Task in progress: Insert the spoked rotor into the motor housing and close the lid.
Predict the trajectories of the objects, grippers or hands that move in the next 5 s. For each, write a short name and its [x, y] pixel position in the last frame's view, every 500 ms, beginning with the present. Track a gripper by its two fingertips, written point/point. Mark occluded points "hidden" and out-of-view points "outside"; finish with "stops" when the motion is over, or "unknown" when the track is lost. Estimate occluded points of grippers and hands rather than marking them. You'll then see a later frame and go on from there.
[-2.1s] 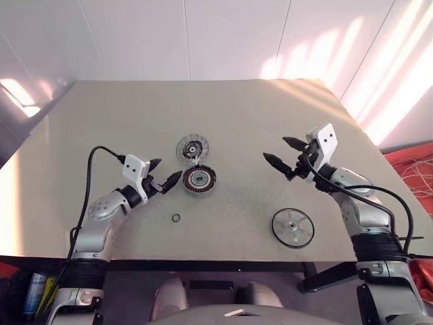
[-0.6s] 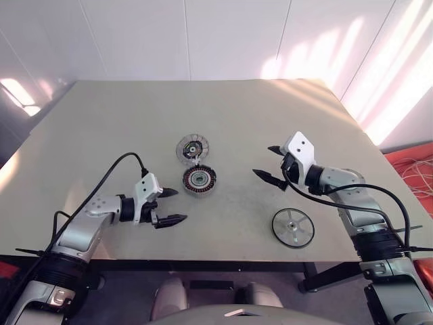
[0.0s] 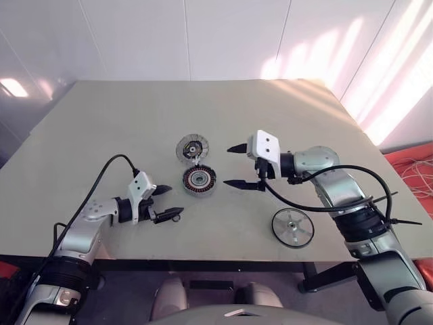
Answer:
motor housing with lid: [196, 167] [196, 166] [195, 166] [195, 166] [195, 166] [196, 166] [202, 165] [214, 162] [218, 163] [223, 167] [227, 169]
left gripper: [173, 188]/[184, 209] [170, 185]/[182, 204] [169, 184]/[182, 204] [170, 182]/[184, 202] [170, 182]/[184, 202] [168, 186]/[182, 206] [168, 185]/[182, 205] [170, 183]/[184, 202] stops
right gripper: [227, 150]/[223, 181] [214, 173]/[218, 188] [202, 181]/[212, 199] [203, 183]/[214, 199] [205, 182]/[217, 193] [207, 183]/[215, 189] [211, 181]/[217, 187] [222, 177]/[228, 183] [226, 179]/[235, 186] [230, 181]/[243, 192] [238, 171]/[252, 186]

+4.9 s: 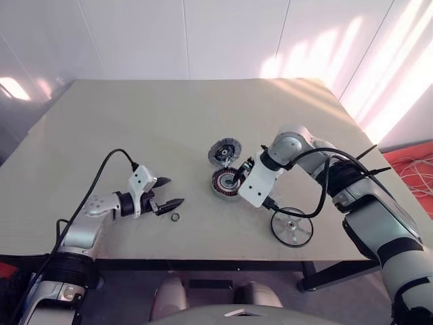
small metal ring: [175, 217] [176, 217] [176, 217] [178, 215] [179, 213] hidden [177, 216] [178, 216] [178, 216] [177, 215] [175, 208]
left gripper: [171, 179]/[185, 199] [173, 185]/[185, 206] [173, 192]/[184, 214] [175, 193]/[186, 216] [177, 194]/[187, 217] [173, 191]/[184, 215] [175, 200]/[184, 227] [173, 200]/[183, 226] [175, 204]/[182, 223] [176, 205]/[182, 220] [176, 204]/[178, 210]
right gripper: [232, 183]/[249, 196] [263, 126]/[266, 146] [283, 110]/[280, 131] [277, 116]/[272, 136] [270, 121]/[265, 141] [269, 121]/[264, 141] [269, 122]/[263, 142] [269, 121]/[263, 141] stops

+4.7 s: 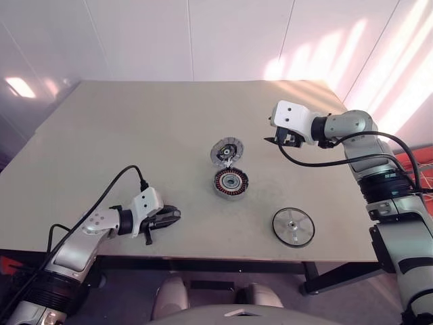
motor housing with lid: [229, 169] [229, 169] [230, 169] [231, 169] [234, 170] [236, 170] stops
small metal ring: [177, 214] [173, 204] [183, 188] [202, 176] [221, 174] [235, 175] [240, 178] stops
spoked rotor: [294, 227] [294, 227] [294, 228] [296, 229] [298, 230] [300, 231] stops
left gripper: [178, 209]/[181, 217] [175, 201]/[177, 206] [184, 185]/[187, 190] [203, 173]/[206, 177] [222, 171]/[225, 177] [235, 171]/[238, 177] [240, 175]/[243, 181] [239, 177]/[242, 183] [240, 176]/[243, 183] [240, 167]/[243, 177] [226, 159]/[230, 168]
right gripper: [269, 118]/[263, 139] [269, 118]/[264, 138] [269, 118]/[264, 138] [278, 128]/[272, 148] [299, 152]/[294, 171] [294, 157]/[288, 177] [287, 155]/[281, 176] [286, 152]/[279, 173] [285, 151]/[279, 171] [284, 150]/[278, 170] [270, 155]/[266, 169]

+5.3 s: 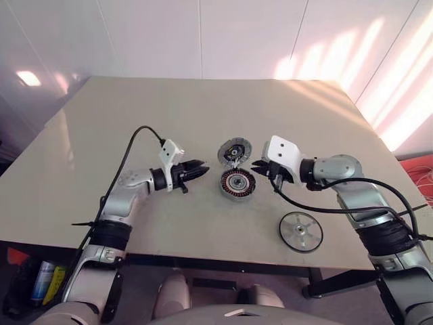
spoked rotor: [301, 232] [299, 231] [299, 231] [299, 231] [299, 231] [303, 234] [304, 234] [303, 235] [302, 236] [266, 188] [239, 185]
left gripper: [206, 162]/[210, 168] [196, 163]/[202, 169] [194, 162]/[199, 168] [194, 162]/[200, 168] [198, 165]/[204, 171] [201, 168]/[206, 174] [200, 171]/[206, 177] [199, 171]/[205, 176] [197, 170]/[202, 175] [199, 169]/[205, 175] [195, 170]/[200, 175]
right gripper: [252, 163]/[250, 169] [237, 173]/[236, 177] [235, 176]/[234, 181] [253, 169]/[251, 175] [303, 170]/[300, 181] [318, 183]/[316, 196] [320, 212]/[319, 224] [322, 223]/[320, 231] [313, 232]/[312, 238] [277, 185]/[275, 189] [248, 181]/[246, 186]

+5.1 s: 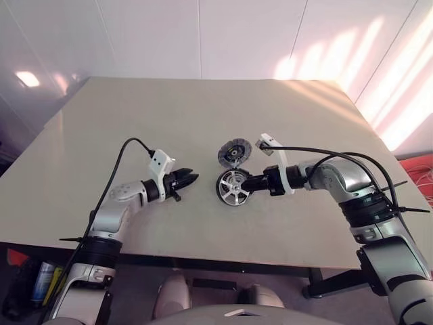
spoked rotor: [234, 187] [242, 176] [241, 179] [240, 181] [238, 182] stops
right gripper: [242, 183]/[241, 188] [250, 170]/[250, 174] [250, 173]/[249, 177] [248, 174]/[247, 178] [249, 163]/[244, 172] [252, 146]/[240, 163] [254, 154]/[243, 174] [254, 151]/[248, 162] [252, 166]/[250, 168] [237, 170]/[235, 172] [231, 169]/[229, 171]

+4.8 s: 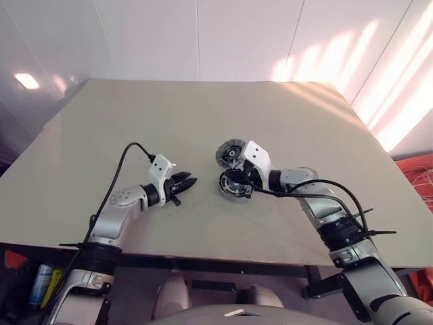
spoked rotor: [236, 183] [235, 183] [234, 183] [233, 183] [233, 183] [232, 183] [232, 182] [238, 181] [228, 179] [226, 176] [222, 175]
left gripper: [191, 173]/[198, 179] [192, 173]/[198, 178] [192, 173]/[198, 178] [193, 173]/[199, 178] [192, 173]/[198, 178] [191, 172]/[197, 177] [192, 171]/[198, 176] [192, 170]/[198, 175] [189, 172]/[195, 176] [185, 174]/[191, 178] [183, 174]/[189, 179]
right gripper: [227, 173]/[225, 175] [237, 163]/[235, 165] [247, 152]/[246, 154] [246, 166]/[253, 182] [243, 179]/[256, 204] [241, 184]/[251, 199] [240, 187]/[246, 193] [242, 186]/[247, 195] [223, 185]/[226, 190] [213, 178]/[216, 182] [206, 175]/[209, 180]

